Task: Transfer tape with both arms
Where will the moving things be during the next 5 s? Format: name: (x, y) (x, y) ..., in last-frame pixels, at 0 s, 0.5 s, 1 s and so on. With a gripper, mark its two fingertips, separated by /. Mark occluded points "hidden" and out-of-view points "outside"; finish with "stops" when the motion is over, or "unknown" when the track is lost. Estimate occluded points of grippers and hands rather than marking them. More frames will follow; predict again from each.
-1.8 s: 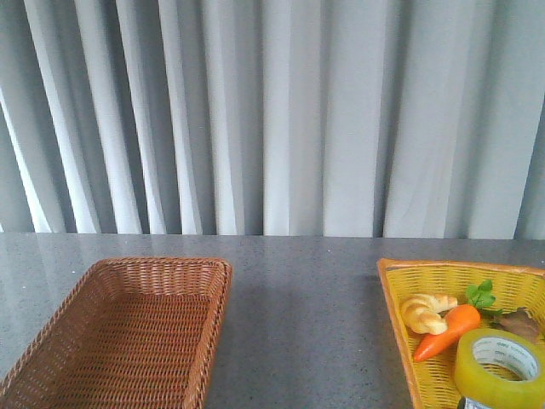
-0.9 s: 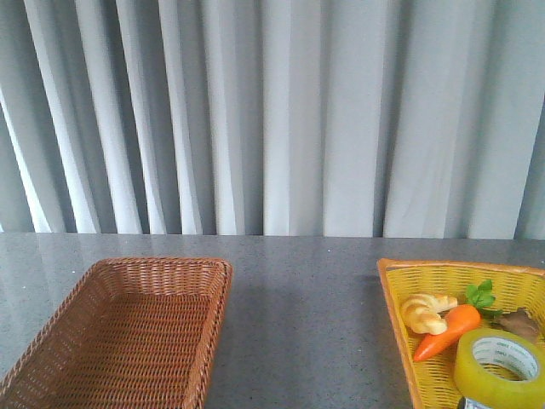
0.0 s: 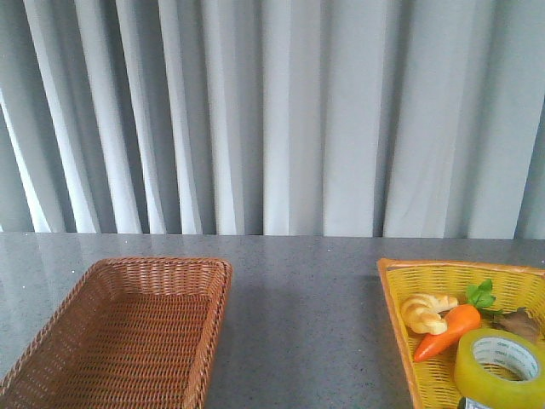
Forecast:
yellow tape roll: (501, 371) (501, 371) (501, 371) (501, 371) (501, 371) (501, 371) (501, 371) (501, 371) (497, 357) (460, 311) (373, 286)
robot's left gripper: outside outside outside (23, 215)/(23, 215) (21, 220)/(28, 219) outside/(50, 219) outside/(46, 216) outside/(46, 216) stops
robot's right gripper: outside outside outside outside outside (528, 316)/outside (523, 307)/outside (515, 366)/outside (519, 380)/outside (517, 316)/(536, 317) (358, 265)/(372, 262)

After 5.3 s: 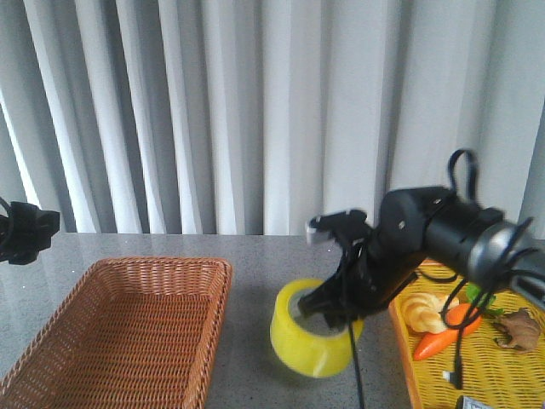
yellow tape roll: (316, 328) (315, 363) (315, 371) (315, 371) (315, 371) (315, 371) (315, 371) (315, 371) (316, 367) (299, 328) (216, 227)
robot's left gripper: outside/(46, 223) outside/(46, 225) outside/(47, 228) (41, 213)/(92, 218) (187, 205)/(229, 215) (270, 287)/(308, 303) (276, 335)/(315, 347) (277, 357)/(315, 368) (290, 353)/(302, 356) (282, 305)/(294, 309) (163, 196)/(177, 196)
robot's right gripper: (331, 321)/(344, 317) (325, 361)/(344, 354) (322, 248)/(356, 239) (462, 179)/(465, 179) (513, 154)/(513, 154) stops

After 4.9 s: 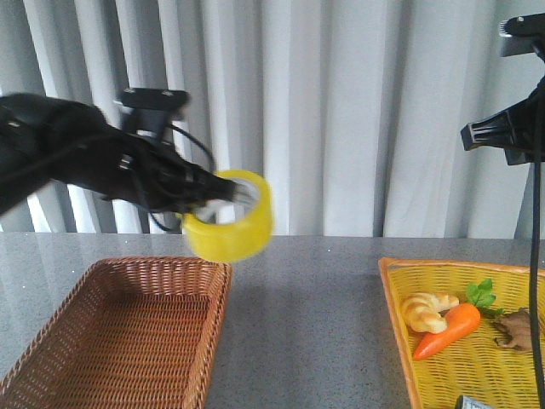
yellow tape roll: (227, 216) (167, 274) (144, 309) (145, 329) (146, 337) stops
robot's left gripper: (196, 199)/(209, 201) (100, 229)/(114, 230) (118, 313)/(131, 314) (120, 314)/(133, 316) (107, 311)/(145, 316) (125, 249)/(153, 249) (136, 191)/(136, 191) (135, 192)/(135, 192) (82, 171)/(82, 171) outside outside

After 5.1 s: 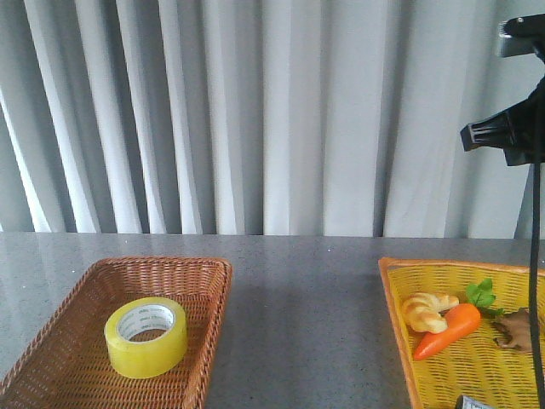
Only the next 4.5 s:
robot's right gripper: (514, 155)/(515, 155) (514, 156)/(515, 156) (515, 156)/(515, 156) (542, 152)/(543, 152) outside outside outside outside outside outside

